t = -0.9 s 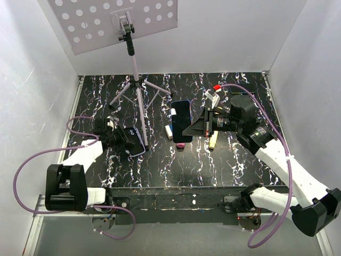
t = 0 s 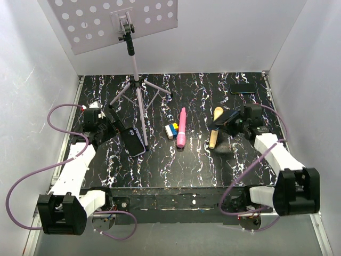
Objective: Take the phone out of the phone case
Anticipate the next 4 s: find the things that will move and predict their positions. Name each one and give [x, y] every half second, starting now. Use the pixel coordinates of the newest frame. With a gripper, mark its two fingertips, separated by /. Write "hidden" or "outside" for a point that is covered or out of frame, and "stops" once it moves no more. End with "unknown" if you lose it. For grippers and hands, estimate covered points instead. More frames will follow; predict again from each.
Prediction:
black phone with blue edge: [224, 119] [245, 105] [245, 99] stops
robot's left gripper: [110, 135]/[126, 126] [112, 133]/[128, 124] [113, 132]/[128, 123] [112, 132]/[127, 123] [111, 131]/[127, 122] [111, 131]/[126, 122] [114, 132]/[128, 123] [134, 129]/[149, 130] [133, 133]/[146, 138]
robot's right gripper: [217, 125]/[217, 125] [242, 103]/[242, 103] [240, 98]/[240, 98] [240, 97]/[240, 100] [239, 91]/[239, 103] [234, 107]/[240, 119] [203, 126]/[216, 130] [210, 134]/[222, 137] [218, 142]/[227, 148]

